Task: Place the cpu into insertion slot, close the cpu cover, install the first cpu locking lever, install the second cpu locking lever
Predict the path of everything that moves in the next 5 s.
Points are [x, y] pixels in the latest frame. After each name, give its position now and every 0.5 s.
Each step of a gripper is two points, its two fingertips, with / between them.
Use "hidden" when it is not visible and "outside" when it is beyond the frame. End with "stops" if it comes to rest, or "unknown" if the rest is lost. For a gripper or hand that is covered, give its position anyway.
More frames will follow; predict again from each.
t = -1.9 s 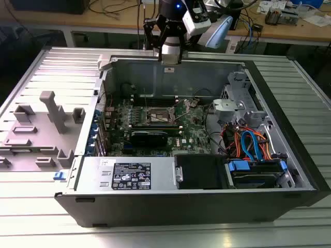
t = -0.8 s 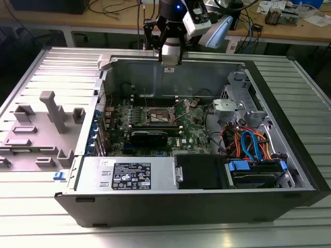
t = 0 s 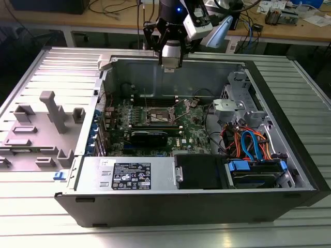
gripper: [178, 65]/[161, 63] [179, 65]/[161, 64] [179, 68]/[161, 67] [179, 68]/[161, 67] [179, 68]/[161, 67] [179, 68]/[162, 67] [180, 69]/[162, 67] stops

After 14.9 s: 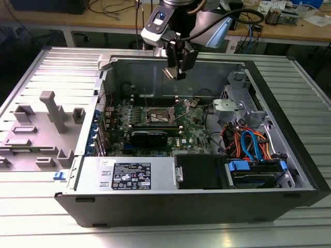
square silver CPU chip: [173, 72] [174, 74] [174, 75] [174, 75] [174, 75] [174, 75] [174, 75] [174, 77] [173, 79] stops
gripper: [180, 79]/[172, 69] [179, 81]/[173, 70] [179, 82]/[173, 71] [179, 82]/[173, 71] [179, 82]/[173, 71] [179, 82]/[173, 71] [178, 82]/[173, 71] [178, 84]/[174, 73] [176, 87]/[174, 76] [175, 88]/[173, 77] [174, 90]/[173, 79]

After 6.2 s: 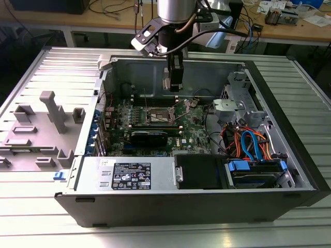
square silver CPU chip: [172, 84] [170, 87] [167, 89] [166, 91] [165, 93] [164, 96] [163, 98] [162, 101] [161, 104] [161, 107] [161, 109]
gripper: [174, 91]/[173, 80] [172, 91]/[171, 80] [169, 96]/[167, 85] [167, 98]/[165, 87] [166, 100]/[165, 89] [165, 102]/[164, 91] [165, 104]/[163, 94] [164, 107]/[163, 96] [163, 111]/[162, 100] [162, 113]/[162, 103] [162, 115]/[161, 105]

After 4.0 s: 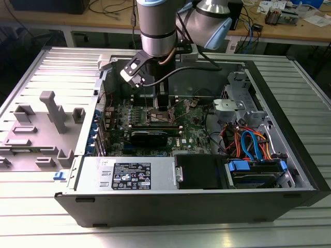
square silver CPU chip: [161, 104] [161, 107] [161, 109] [160, 110] [160, 111] stops
gripper: [163, 111]/[162, 100] [162, 113]/[162, 103] [162, 115]/[161, 105] [162, 116]/[161, 106] [161, 117]/[161, 107] [160, 118]/[160, 107] stops

